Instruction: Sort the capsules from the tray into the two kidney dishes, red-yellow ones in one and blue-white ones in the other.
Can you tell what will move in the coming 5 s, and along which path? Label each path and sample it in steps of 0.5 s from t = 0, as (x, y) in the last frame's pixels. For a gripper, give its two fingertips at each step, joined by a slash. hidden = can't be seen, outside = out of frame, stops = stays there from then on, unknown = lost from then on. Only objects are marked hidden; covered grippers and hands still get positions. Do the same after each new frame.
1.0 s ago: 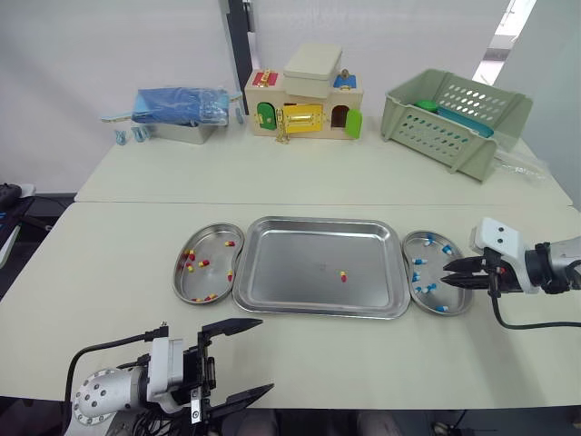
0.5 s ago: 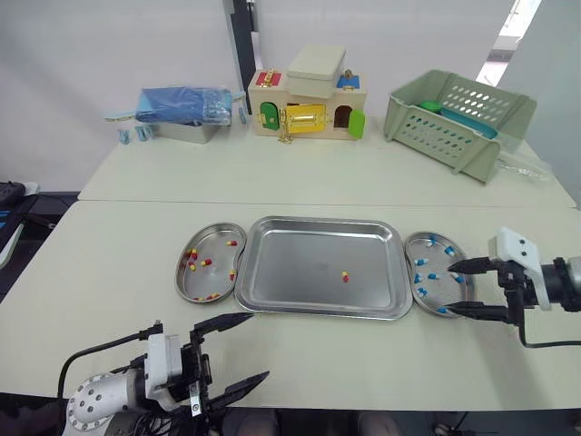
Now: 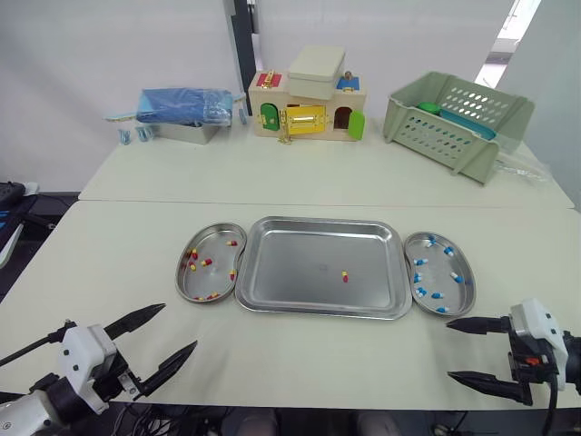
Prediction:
red-yellow capsule: (344, 276) (344, 276) (344, 276) (344, 276) (344, 276) (344, 276) hidden hidden hidden hidden (233, 246)
blue-white capsule: (438, 295) (441, 309) stops
left gripper: (166, 304)/(198, 341) (117, 313)/(153, 344) (180, 267)/(204, 305) (281, 243)/(292, 285) (329, 253)/(338, 290) (342, 263)/(351, 290) (348, 273)/(350, 278) (323, 251)/(326, 257) (265, 249)/(269, 256) (209, 254)/(212, 261) (194, 248)/(227, 262)
right gripper: (446, 324)/(447, 373) (455, 322)/(448, 362) (441, 321)/(428, 361) (427, 326)/(407, 363) (422, 329)/(398, 363) (420, 329)/(394, 362) (418, 328)/(392, 362) (406, 329)/(383, 370) (395, 324)/(377, 370) (388, 319)/(374, 365) (391, 319)/(377, 363)

